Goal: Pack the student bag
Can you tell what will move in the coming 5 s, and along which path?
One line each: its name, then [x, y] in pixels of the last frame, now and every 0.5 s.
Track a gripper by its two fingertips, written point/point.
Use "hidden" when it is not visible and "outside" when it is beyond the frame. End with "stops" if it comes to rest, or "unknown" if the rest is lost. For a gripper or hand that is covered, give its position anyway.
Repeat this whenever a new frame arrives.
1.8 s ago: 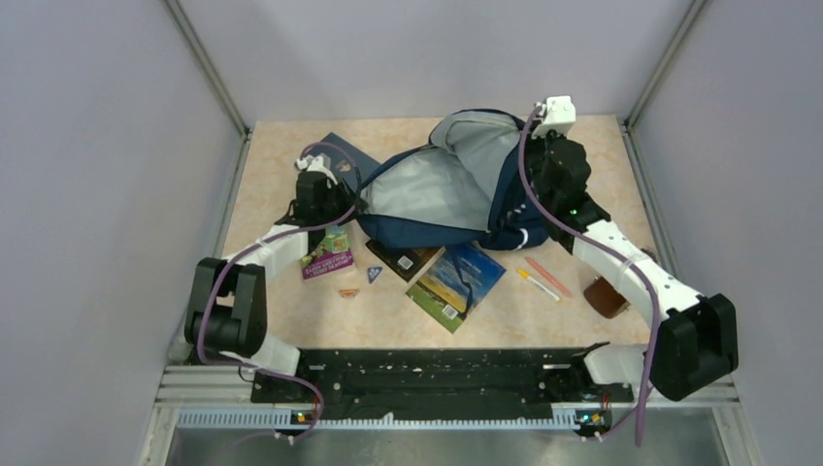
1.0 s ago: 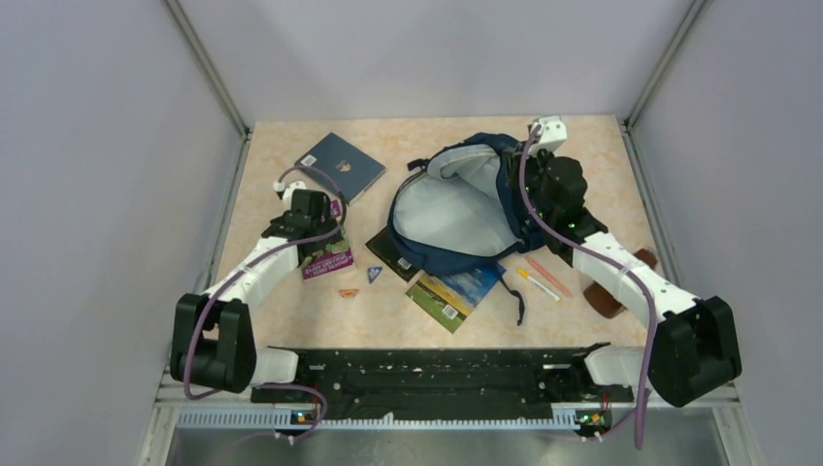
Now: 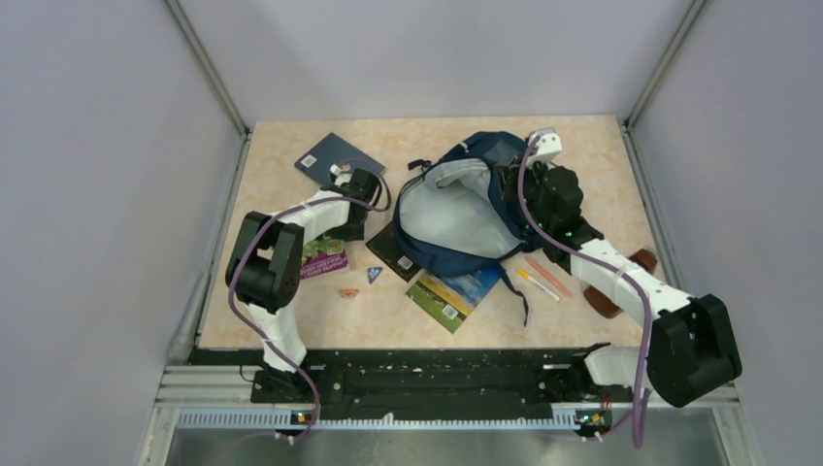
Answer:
navy blue backpack: [478, 205] [487, 202] [495, 197] stops
purple Treehouse book: [319, 247] [313, 248] [319, 251] [328, 250] [332, 251] [331, 245] [329, 242] [329, 242] [330, 241] [336, 230] [341, 220]
robot's left gripper: [317, 238]/[342, 239] [324, 239]/[324, 239] [319, 231]/[319, 231] [314, 227]/[314, 227] [319, 232]/[319, 232] [320, 231]/[320, 231] [321, 231]/[321, 231] [321, 231]/[321, 231] [321, 230]/[321, 230] [320, 228]/[320, 228] [288, 230]/[319, 217]
robot's right gripper: [498, 164]/[498, 164] [498, 168]/[498, 168] [488, 181]/[507, 178] [438, 213]/[469, 204] [373, 246]/[399, 231] [329, 256]/[349, 242] [314, 259]/[332, 244] [313, 261]/[331, 245] [309, 268]/[328, 250] [319, 261]/[324, 257] [335, 249]/[336, 248]

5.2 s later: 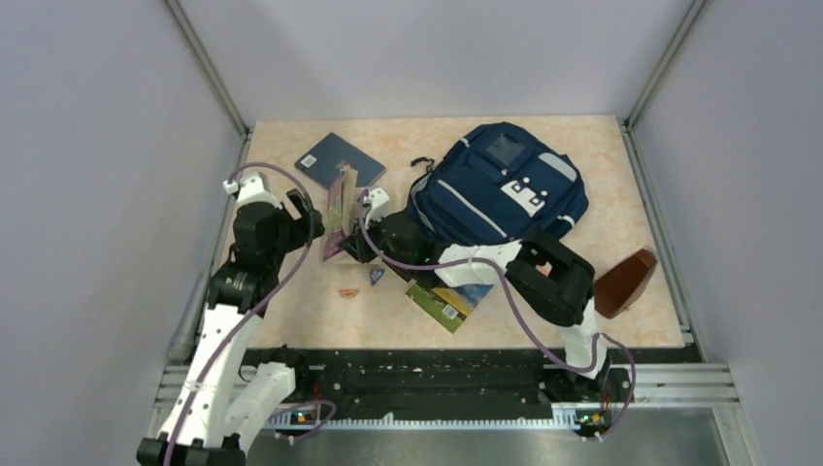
purple Treehouse book: [343, 216] [369, 173] [386, 172] [378, 185] [374, 192] [376, 203] [382, 213] [400, 206] [441, 189] [484, 200] [527, 210]
robot's left gripper: [285, 228]/[317, 214] [311, 221]/[338, 210] [349, 203]/[364, 205] [362, 200]/[366, 203] [354, 197]/[356, 198] [356, 209]/[359, 211] [359, 221]/[362, 225] [360, 222]/[363, 227] [365, 217]/[391, 228] [421, 224]/[444, 250] [447, 222]/[460, 255]
robot's right gripper: [340, 241]/[342, 239] [374, 204]/[376, 202] [396, 222]/[397, 218] [394, 235]/[394, 232] [398, 235]/[404, 216] [411, 216]/[432, 189] [387, 231]/[396, 203] [387, 229]/[387, 224] [469, 186]/[475, 185] [536, 212]/[542, 213] [543, 220]/[550, 221]

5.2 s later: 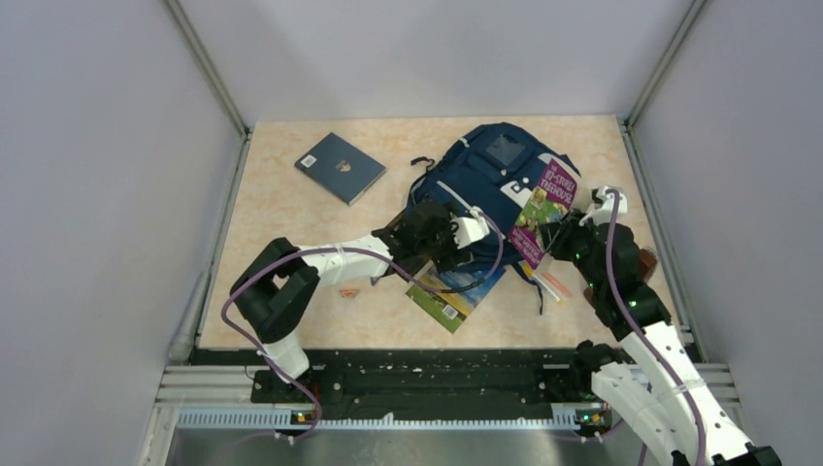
purple Treehouse book: [544, 214] [543, 220] [537, 236] [511, 249] [471, 255] [470, 235] [488, 219] [507, 209] [521, 197] hidden [514, 191]
robot's left gripper: [448, 224]/[459, 256] [453, 225]/[461, 245] [462, 227]/[462, 227] [472, 178]/[472, 178] [479, 155]/[479, 155] [478, 164]/[478, 164] [484, 172]/[484, 172] [488, 176]/[488, 176] [490, 179]/[490, 179] [489, 176]/[489, 176] [489, 172]/[489, 172]
robot's right gripper: [543, 224]/[550, 225] [542, 230]/[548, 231] [540, 242]/[547, 243] [510, 260]/[515, 261] [461, 269]/[466, 270] [464, 230]/[466, 234] [490, 221]/[491, 226] [501, 203]/[502, 208] [503, 181]/[505, 187] [504, 171]/[510, 185] [498, 177]/[511, 199]

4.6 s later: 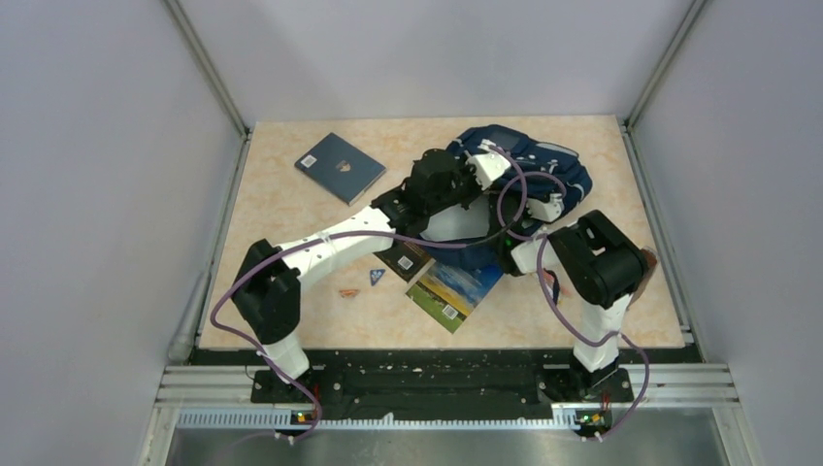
slate blue book with emblem: [339, 167] [339, 167] [339, 167] [339, 167] [339, 167] [339, 167] [339, 167] [339, 167] [339, 167] [341, 178] [345, 197]
robot's left gripper: [488, 176]/[488, 176] [490, 169]/[490, 169] [488, 165]/[488, 165] [470, 157]/[490, 175] [396, 165]/[426, 174] [344, 193]/[370, 184] [321, 194]/[343, 179] [321, 202]/[338, 184] [319, 196]/[335, 178] [325, 194]/[332, 186] [325, 234]/[334, 226]
robot's right gripper: [503, 170]/[510, 187] [495, 181]/[510, 202] [480, 194]/[500, 210] [482, 220]/[514, 225] [489, 226]/[524, 221] [443, 214]/[476, 202] [382, 187]/[406, 179] [369, 173]/[392, 172] [364, 168]/[383, 167] [373, 179]/[377, 179] [378, 228]/[384, 227]

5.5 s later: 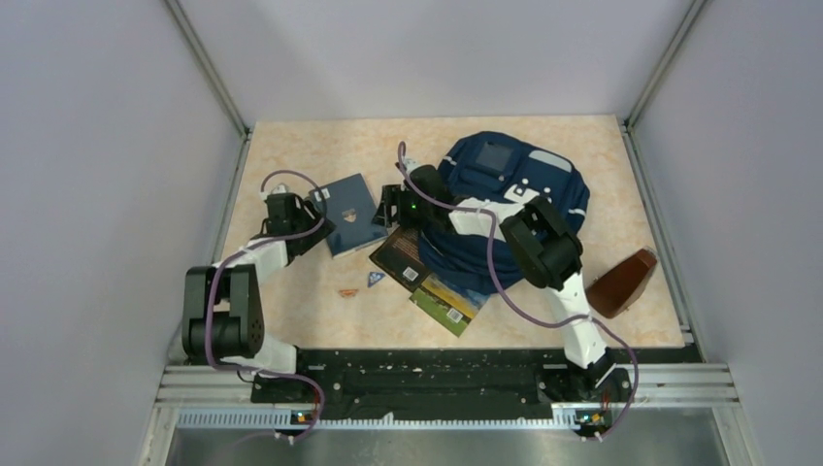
slate blue book with emblem: [348, 215] [348, 215] [347, 219] [347, 215] [380, 217] [405, 226] [409, 229] [409, 229] [408, 228] [406, 224] [419, 210]
robot's left gripper: [316, 240]/[333, 226] [325, 235]/[340, 222] [322, 237]/[335, 227] [320, 230]/[333, 221] [350, 226]/[361, 220] [399, 227]/[409, 223] [400, 226]/[410, 222] [400, 226]/[410, 222] [400, 226]/[410, 222] [398, 226]/[410, 222] [391, 205]/[411, 215]
robot's right gripper: [372, 223]/[390, 220] [361, 220]/[378, 220] [366, 220]/[374, 224] [365, 214]/[370, 217] [387, 223]/[393, 224] [409, 240]/[422, 239] [431, 231]/[451, 235] [426, 227]/[439, 232] [419, 221]/[430, 227] [424, 219]/[428, 221] [433, 200]/[438, 200]

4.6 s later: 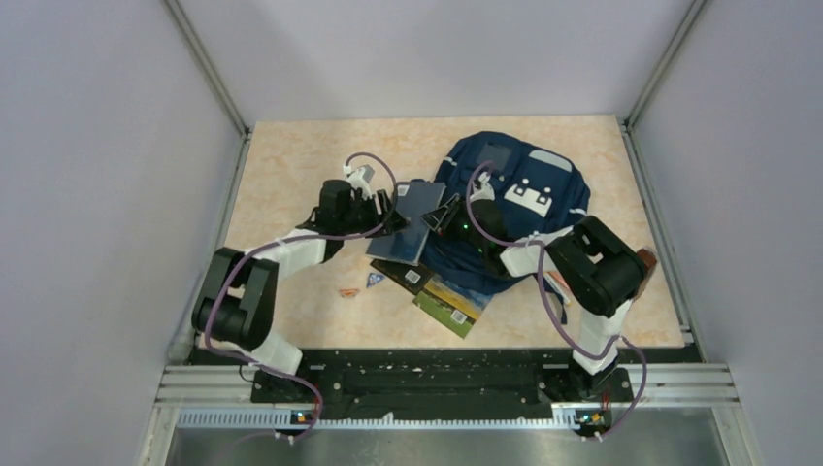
slate blue book with emblem: [406, 223] [440, 206] [507, 201] [525, 218] [523, 226] [525, 221] [540, 211] [556, 230] [558, 239] stops
robot's left gripper: [394, 225]/[409, 223] [398, 213]/[417, 227] [449, 232]/[462, 254] [466, 240]/[476, 265] [466, 243]/[474, 264] [464, 241]/[473, 264] [469, 244]/[469, 244] [470, 227]/[473, 234] [441, 244]/[446, 257] [448, 251]/[454, 268] [455, 252]/[459, 263]
robot's right gripper: [423, 216]/[428, 218] [445, 197]/[450, 197] [525, 192]/[531, 192] [529, 206]/[535, 206] [516, 213]/[530, 212] [526, 213]/[532, 212] [542, 204]/[548, 204] [559, 224]/[565, 224] stops

